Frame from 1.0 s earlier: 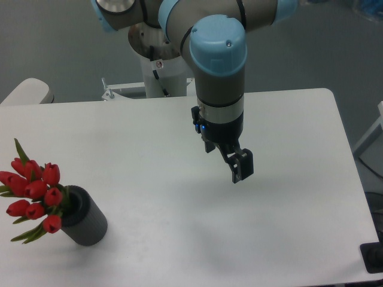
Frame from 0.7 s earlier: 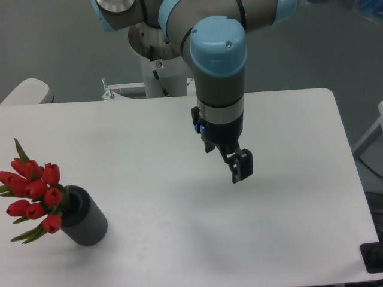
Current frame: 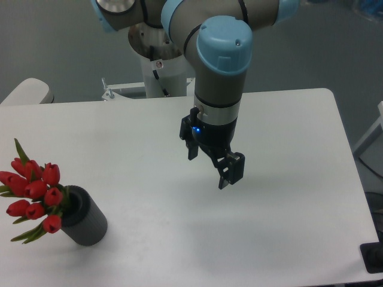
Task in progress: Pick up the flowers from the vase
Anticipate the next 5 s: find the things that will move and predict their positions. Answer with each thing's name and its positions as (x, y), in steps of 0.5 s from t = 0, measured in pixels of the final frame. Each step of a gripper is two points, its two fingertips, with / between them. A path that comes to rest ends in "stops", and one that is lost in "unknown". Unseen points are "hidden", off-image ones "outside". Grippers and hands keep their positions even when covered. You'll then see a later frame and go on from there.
gripper: (222, 185)/(192, 159) (201, 193)/(168, 169) (158, 191)/(127, 163) (134, 187)/(105, 158) (101, 194)/(78, 162) (90, 206)/(69, 174) (74, 208)/(56, 175) (66, 212)/(47, 179) (62, 211)/(46, 184) (56, 207)/(48, 192) (57, 206)/(49, 191)

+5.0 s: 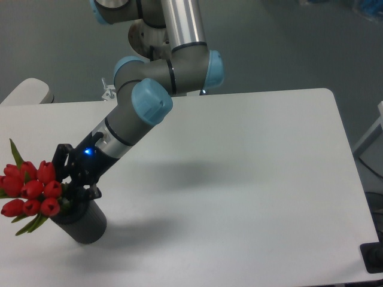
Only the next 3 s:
red tulip bouquet: (35, 193) (35, 187) (33, 179) (44, 164) (60, 149) (127, 191) (168, 195)
gripper: (57, 206)/(49, 191) (55, 196)/(44, 181) (50, 197)/(37, 181) (43, 173)/(28, 157) (74, 172)/(58, 155) (140, 216)/(123, 201) (180, 219)/(163, 206)

